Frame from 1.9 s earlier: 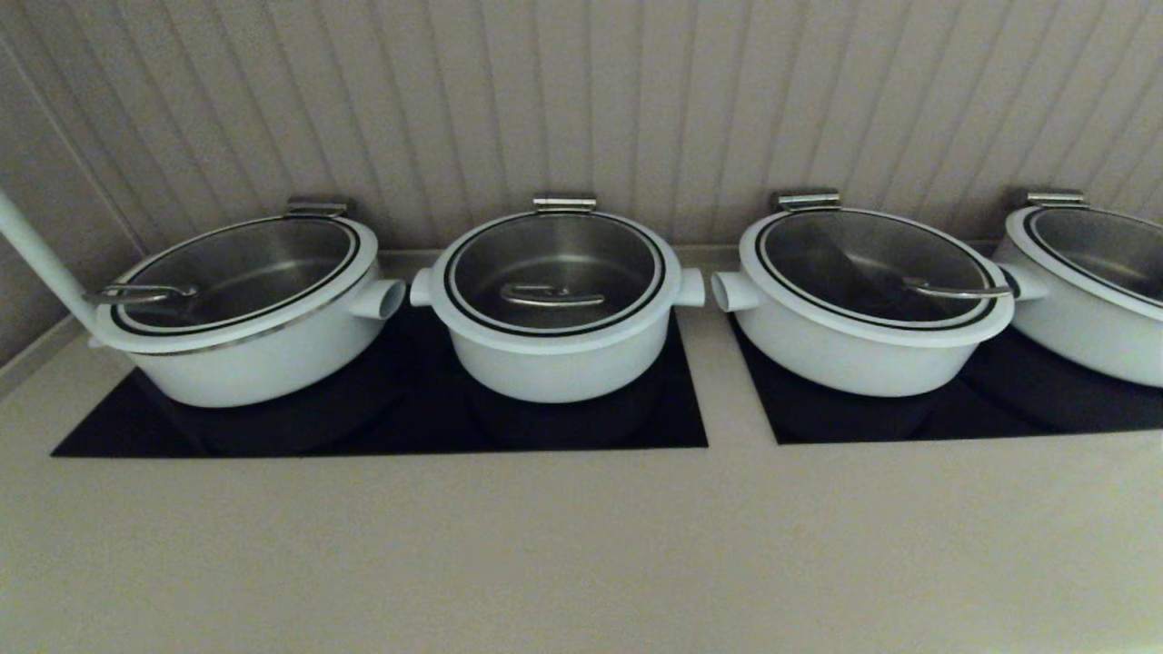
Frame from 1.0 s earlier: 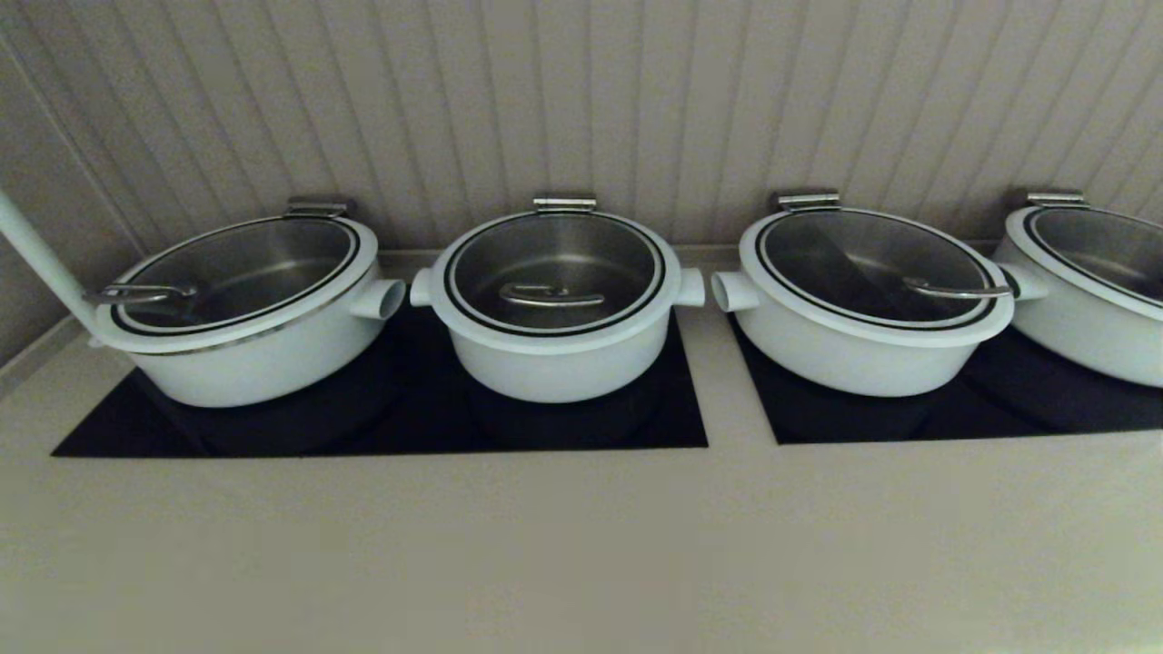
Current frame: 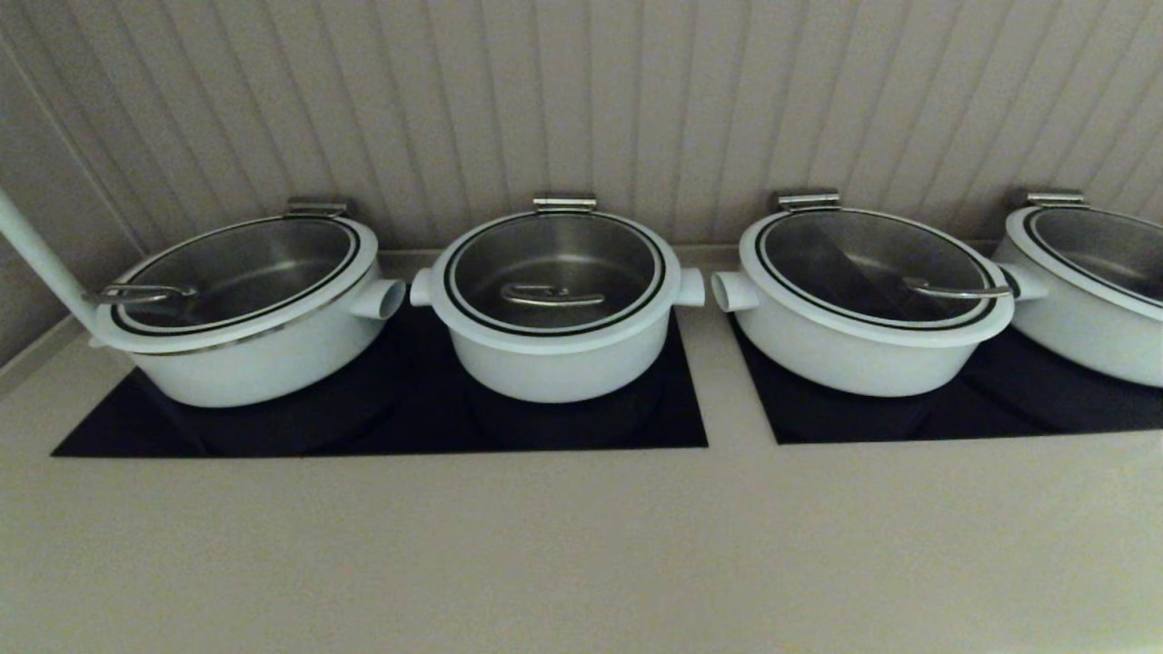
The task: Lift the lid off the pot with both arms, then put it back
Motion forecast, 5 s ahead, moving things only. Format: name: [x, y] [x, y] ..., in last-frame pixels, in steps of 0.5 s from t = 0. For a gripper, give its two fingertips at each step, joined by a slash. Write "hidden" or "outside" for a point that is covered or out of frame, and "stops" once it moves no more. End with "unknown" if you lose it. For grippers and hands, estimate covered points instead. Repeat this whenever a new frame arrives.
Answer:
robot's left gripper: outside [65, 571]/[68, 577] [259, 461]/[261, 466] [434, 431]/[435, 435] [552, 395]/[554, 398] [589, 377]/[591, 380] [595, 349]/[597, 351] [566, 328]/[567, 330] [560, 305]/[562, 307] [552, 292]/[554, 294] [553, 269]/[555, 271]

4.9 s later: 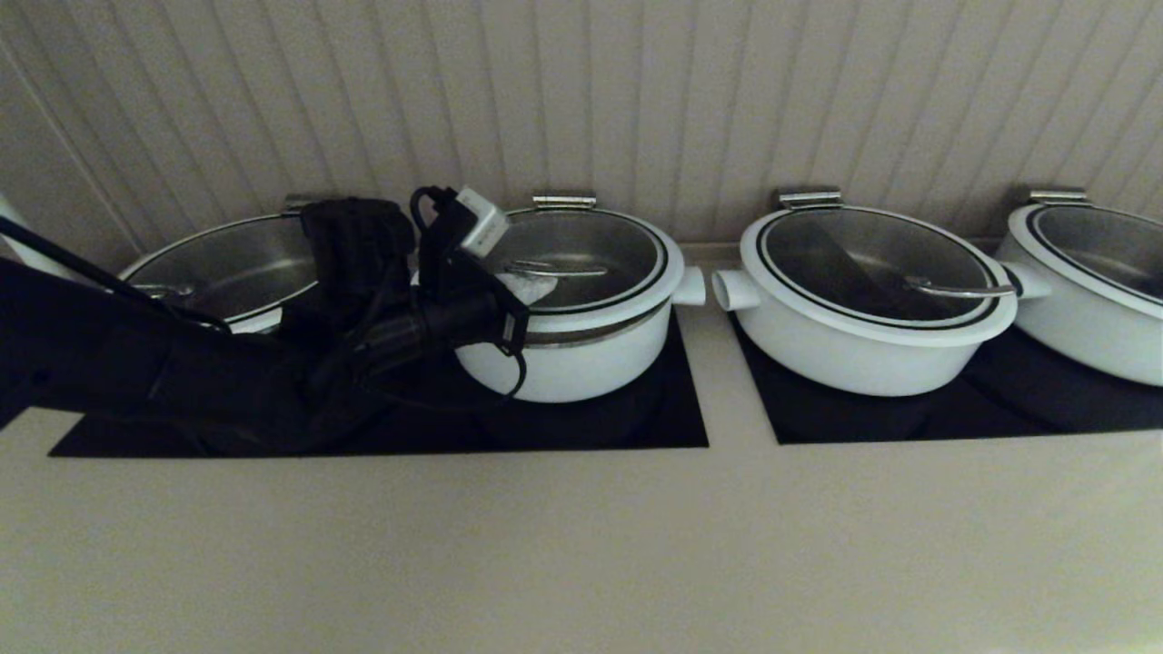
robot's left gripper: [553, 274]/[555, 275] [554, 259]/[556, 261] [549, 243]/[552, 244] [540, 237]/[542, 238] [536, 231]/[538, 232] [536, 232]/[539, 234] [536, 232]/[538, 233] [536, 232]/[538, 233] [536, 232]/[538, 233] [538, 236]/[540, 238] [538, 227]/[540, 228]
robot's right gripper: outside outside outside outside outside outside [1159, 600]/[1161, 596] [986, 535]/[987, 531] [821, 428]/[822, 425] [743, 375]/[744, 373] [684, 334]/[686, 332]

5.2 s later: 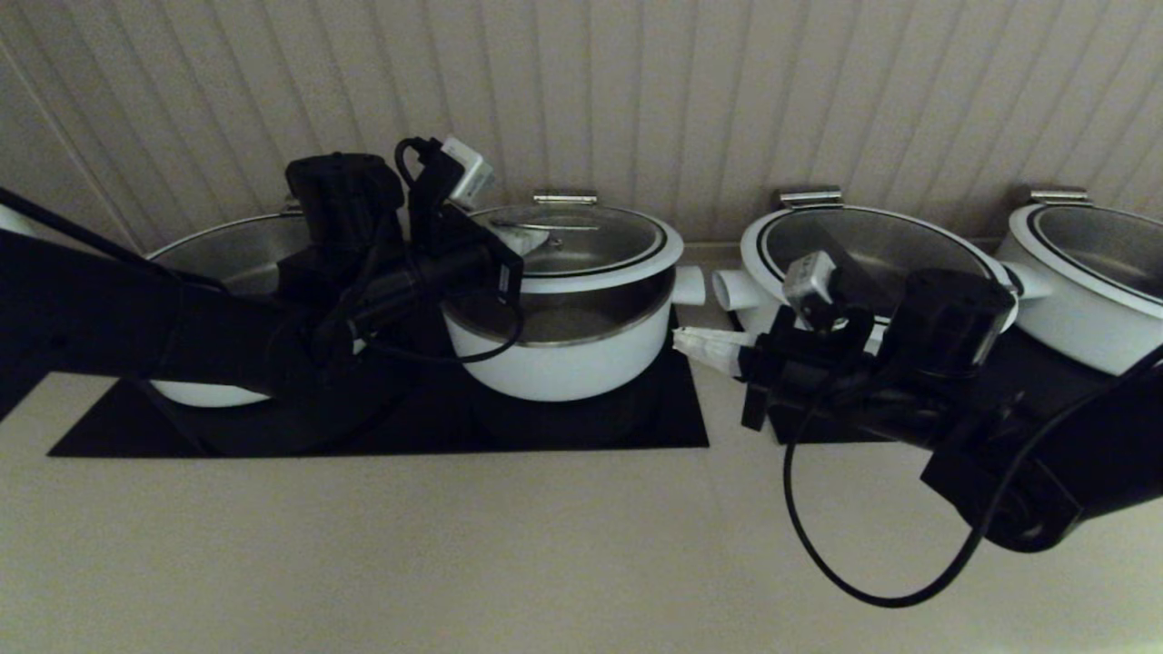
robot's left gripper: [538, 222]/[540, 224] [534, 221]/[536, 222] [533, 221]/[535, 223] [533, 220]/[535, 221] [530, 216]/[533, 217] [529, 214]/[531, 215] [505, 227]/[507, 228] [477, 223]/[479, 225] [464, 261]/[466, 263] [466, 284]/[468, 285] [478, 265]/[480, 266]
robot's right gripper: [672, 331]/[673, 328] [665, 297]/[667, 295] [652, 303]/[654, 301] [639, 284]/[641, 282] [634, 262]/[636, 260] [632, 252]/[634, 250] [631, 252]/[633, 250] [632, 249]/[634, 248] [636, 243]/[638, 241] stops

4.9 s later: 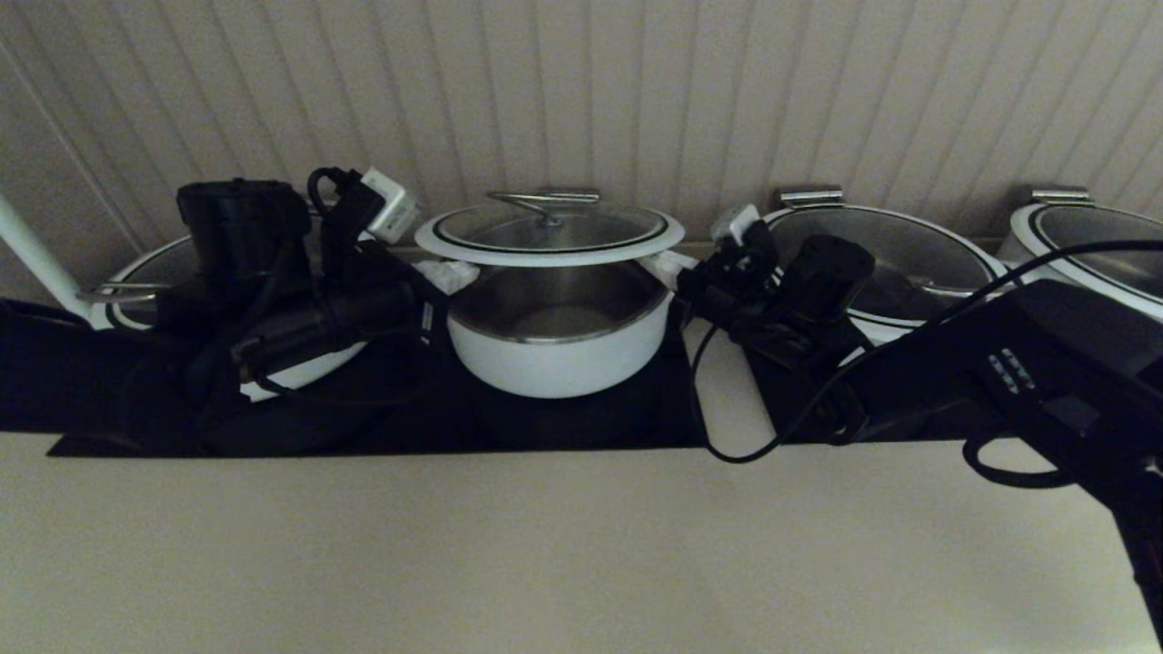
robot's left gripper: [476, 266]/[478, 268] [479, 255]/[481, 256] [485, 267]/[487, 268] [488, 256]/[491, 257] [490, 249]/[493, 250] [491, 248]/[493, 249] stops
robot's right gripper: [636, 241]/[638, 239] [636, 240]/[638, 238] [636, 240]/[638, 238] [634, 237]/[636, 235] [635, 242]/[637, 240] [653, 291]/[655, 289] [685, 325]/[687, 322] [760, 350]/[762, 347] [897, 395]/[900, 393] [1000, 495]/[1004, 495] [1060, 522]/[1065, 521]

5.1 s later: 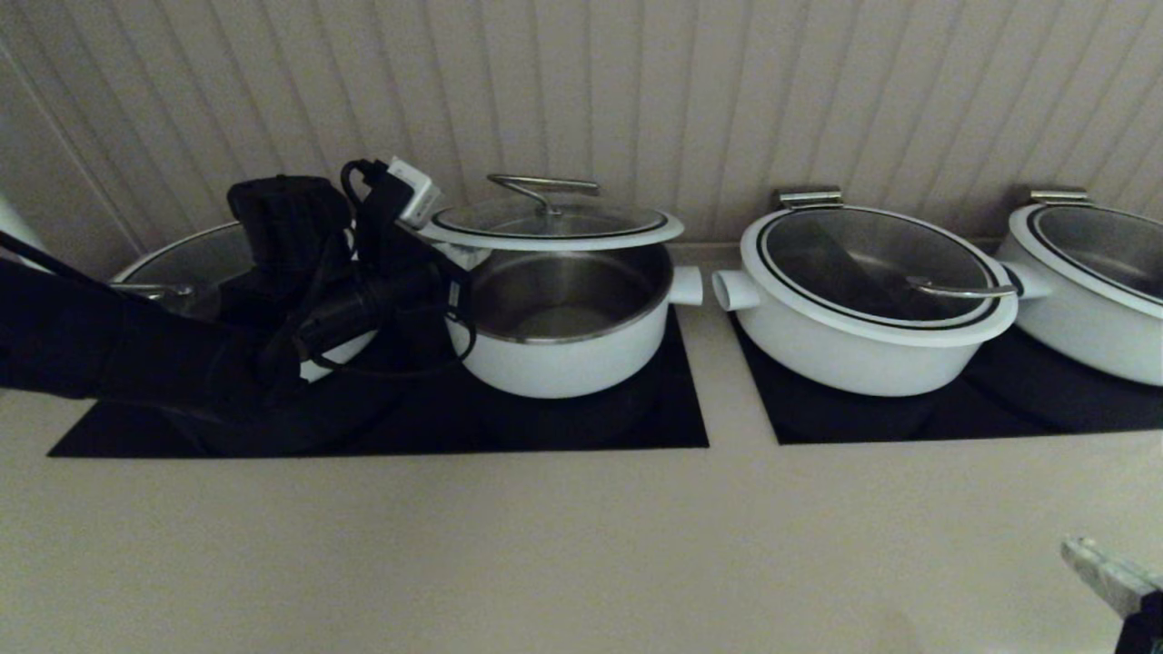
robot's left gripper: [488, 240]/[490, 241] [489, 242]/[491, 243] [488, 241]/[490, 242] [488, 241]/[491, 242] [488, 238]/[491, 240] [487, 224]/[489, 225] [486, 212]/[488, 213] [484, 196]/[487, 198] [482, 185]/[484, 186] [480, 172]/[482, 173] [476, 158]/[479, 159]
robot's right gripper: [1059, 536]/[1064, 536] outside outside outside outside outside outside stops

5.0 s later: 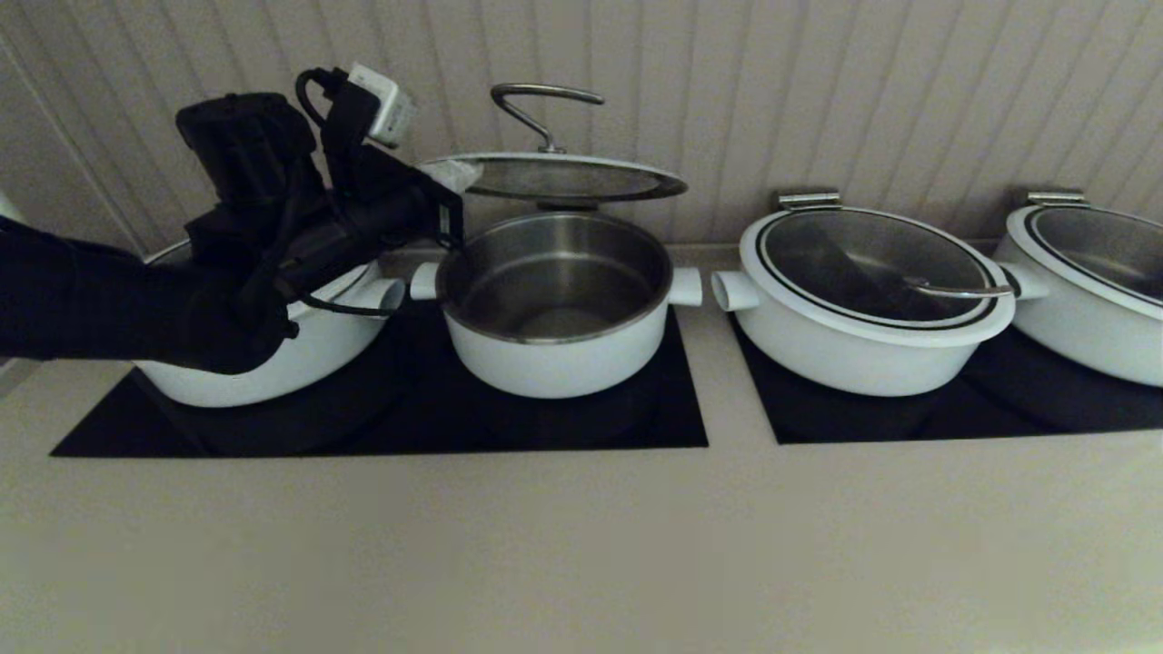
white pot with hinged lid: [556, 273] [556, 267] [556, 264] [556, 254] stops
robot's left gripper: [476, 158]/[479, 159] [471, 144]/[473, 145] [468, 133]/[470, 134] [463, 114]/[465, 115] [455, 88]/[458, 89] [446, 66]/[449, 67] [449, 73]/[452, 74] [417, 65]/[420, 66] [411, 53]/[414, 54] [429, 59]/[431, 60] [441, 76]/[444, 77]

